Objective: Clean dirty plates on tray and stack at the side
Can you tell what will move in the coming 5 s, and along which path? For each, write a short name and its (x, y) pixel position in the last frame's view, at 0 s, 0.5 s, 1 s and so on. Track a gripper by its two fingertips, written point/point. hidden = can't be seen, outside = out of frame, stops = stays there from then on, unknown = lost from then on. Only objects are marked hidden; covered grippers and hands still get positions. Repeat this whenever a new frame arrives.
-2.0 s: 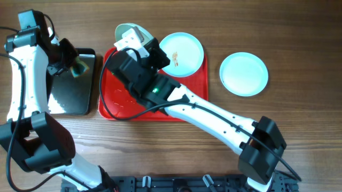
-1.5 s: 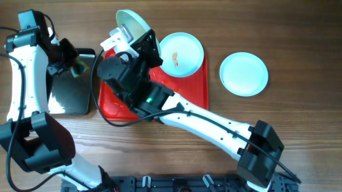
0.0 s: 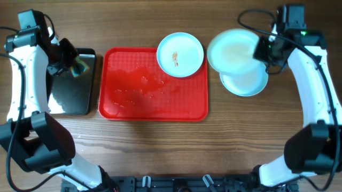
light blue plate: (234, 52) (242, 70) (244, 74) stops
light blue plate: (180, 54) (180, 54) (180, 54) (182, 57) (181, 74) (181, 75) (180, 75) (178, 77) (165, 85) (155, 79) (152, 74)
green and yellow sponge: (79, 68) (79, 68) (84, 66) (74, 76) (79, 91) (80, 90) (81, 89) (81, 87) (81, 82) (103, 71) (121, 65)
robot's left gripper: (75, 61)/(75, 61) (75, 61)/(75, 61) (81, 59)/(81, 59) (70, 70)/(70, 70) (76, 84)/(76, 84) (78, 87)/(78, 87) (79, 83)/(79, 83) (80, 82)/(80, 82) (79, 80)/(79, 80) (99, 68)/(99, 68) (120, 63)/(120, 63)
robot's right gripper: (263, 58)/(263, 58) (255, 66)/(267, 71) (196, 48)/(210, 50) (193, 63)/(201, 64) (193, 76)/(201, 76) (173, 94)/(182, 92) (199, 60)/(210, 60) (196, 67)/(204, 65) (189, 79)/(190, 79) (177, 70)/(177, 70) (171, 73)/(176, 74)

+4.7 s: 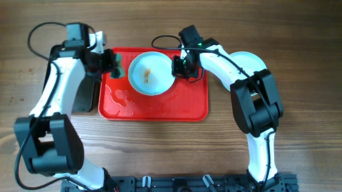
light blue plate: (152, 74) (152, 73) (151, 73) (151, 77) (149, 75) (146, 81) (143, 88) (137, 86) (138, 81) stops
green and yellow sponge: (118, 66) (125, 64) (137, 66) (146, 81) (152, 72) (149, 77) (144, 87) (129, 88) (125, 82) (137, 83) (147, 78)
robot's left gripper: (116, 64)/(116, 64) (120, 61)/(120, 61) (136, 65)/(136, 65) (148, 79)/(148, 79) (155, 64)/(155, 64) (139, 82)/(140, 82) (145, 81)/(145, 81) (129, 84)/(129, 84) (122, 82)/(122, 82) (143, 78)/(143, 78) (146, 71)/(146, 71)
robot's right gripper: (173, 75)/(175, 76) (173, 76)/(173, 76) (172, 76)/(173, 76) (173, 78)/(173, 78) (172, 78)/(172, 78) (166, 82)/(166, 82) (164, 83)/(165, 83) (159, 85)/(159, 86) (159, 84)/(160, 84) (162, 82)/(163, 82) (161, 82)/(162, 82)

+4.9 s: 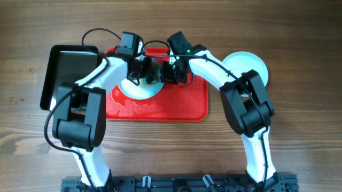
light blue plate: (141, 78) (135, 85) (136, 86) (136, 84) (135, 87) (135, 85) (135, 84) (139, 82) (154, 87) (168, 103) (160, 114)
green and yellow sponge: (151, 76) (135, 85) (147, 92) (141, 78) (138, 90) (131, 89) (110, 79) (92, 68) stops
robot's left gripper: (150, 71)/(150, 71) (129, 81)/(129, 81) (150, 88)/(150, 88) (135, 74)/(135, 74) (134, 94)/(134, 94) (132, 77)/(132, 77) (108, 66)/(108, 66) (86, 61)/(87, 61) stops
robot's right gripper: (162, 82)/(162, 82) (157, 86)/(157, 86) (159, 85)/(159, 85) (159, 84)/(159, 84) (157, 86)/(157, 86) (158, 84)/(158, 84) (158, 85)/(158, 85) (158, 83)/(158, 83) (185, 72)/(185, 72) (188, 91)/(189, 91) (181, 105)/(181, 105)

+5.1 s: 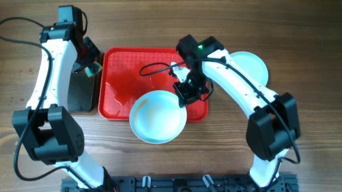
light blue plate: (158, 117) (165, 92) (181, 66) (182, 51) (174, 55) (168, 67) (210, 65) (242, 68) (244, 73) stops
green and yellow sponge: (92, 68) (92, 68) (92, 68) (92, 68) (92, 68) (92, 68) (92, 68) (92, 68) (86, 74) (75, 82) (65, 91)
robot's left gripper: (88, 61)/(88, 61) (88, 61)/(88, 61) (88, 62)/(88, 62) (88, 62)/(88, 62) (88, 62)/(88, 62) (88, 62)/(88, 62) (88, 61)/(88, 61) (88, 61)/(88, 61) (75, 65)/(75, 65) (63, 81)/(76, 73) (47, 69)/(72, 53)
robot's right gripper: (181, 106)/(181, 106) (185, 86)/(186, 85) (207, 53)/(207, 53) (192, 49)/(192, 49) (190, 51)/(190, 51) (185, 56)/(186, 56) (240, 56)/(241, 56) (272, 77)/(273, 77) (247, 67)/(259, 71) (220, 66)/(234, 67) (226, 51)/(242, 52)

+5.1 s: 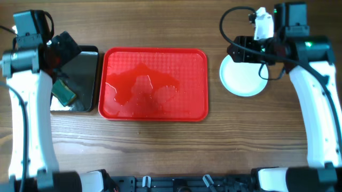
robot's left gripper: (45, 65)/(71, 47) (46, 64)/(74, 47) (46, 64)/(74, 47) (47, 64)/(75, 47) (47, 64)/(75, 47) (47, 64)/(75, 47) (47, 64)/(75, 47) (46, 65)/(75, 47) (46, 75)/(77, 63) (74, 100)/(104, 97) (80, 103)/(109, 101)
robot's right gripper: (228, 50)/(245, 51) (245, 60)/(267, 60) (244, 62)/(275, 63) (246, 53)/(281, 44) (235, 99)/(265, 90) (232, 102)/(262, 93) (230, 104)/(258, 95) stops

